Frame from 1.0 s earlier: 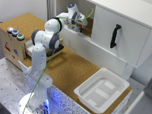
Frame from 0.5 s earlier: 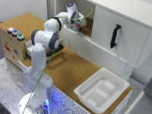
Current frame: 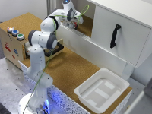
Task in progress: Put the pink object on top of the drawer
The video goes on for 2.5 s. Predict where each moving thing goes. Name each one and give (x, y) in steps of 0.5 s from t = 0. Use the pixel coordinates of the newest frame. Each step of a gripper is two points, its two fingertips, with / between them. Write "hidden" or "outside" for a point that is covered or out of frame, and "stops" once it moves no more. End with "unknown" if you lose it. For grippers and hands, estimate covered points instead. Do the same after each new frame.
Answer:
small pink object: (75, 25) (65, 26) (55, 27) (47, 28) hidden hidden
gripper: (77, 23)/(75, 22) (70, 22)/(67, 21) (60, 22)/(57, 21) (47, 24)/(44, 24) (40, 24)/(36, 25) (39, 25)/(36, 26)

